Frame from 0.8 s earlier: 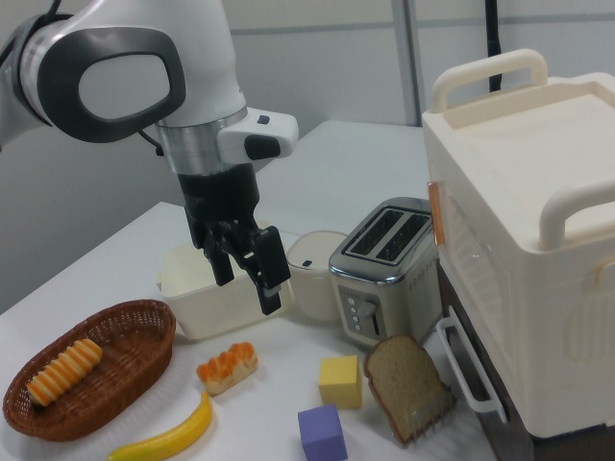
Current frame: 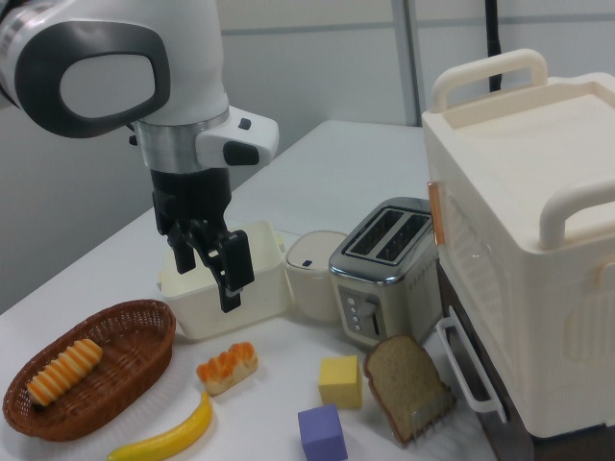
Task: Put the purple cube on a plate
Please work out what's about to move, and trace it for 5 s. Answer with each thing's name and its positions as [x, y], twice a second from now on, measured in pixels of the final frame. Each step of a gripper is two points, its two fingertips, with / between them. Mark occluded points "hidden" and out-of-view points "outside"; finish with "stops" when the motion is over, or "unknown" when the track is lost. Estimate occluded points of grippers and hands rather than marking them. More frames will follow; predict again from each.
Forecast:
gripper: [230, 307]/[190, 271] [218, 307]/[168, 278] [247, 308]/[211, 275] [292, 353]/[259, 318] [314, 390]/[285, 350] [331, 432]/[313, 391] [324, 439]/[310, 398] [319, 450]/[314, 406] outside/[316, 419] outside/[319, 434] outside/[321, 437]

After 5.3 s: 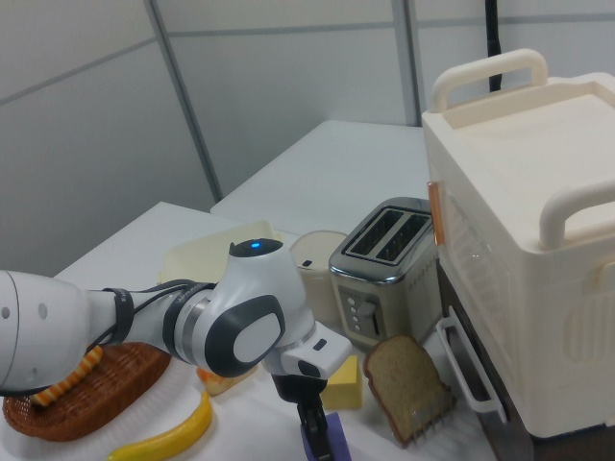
gripper: outside/[322, 437] [331, 448]/[325, 423] outside/[344, 449] outside outside outside outside [350, 422]/[326, 384] [299, 331]/[273, 301] [251, 300]/[220, 275] unknown

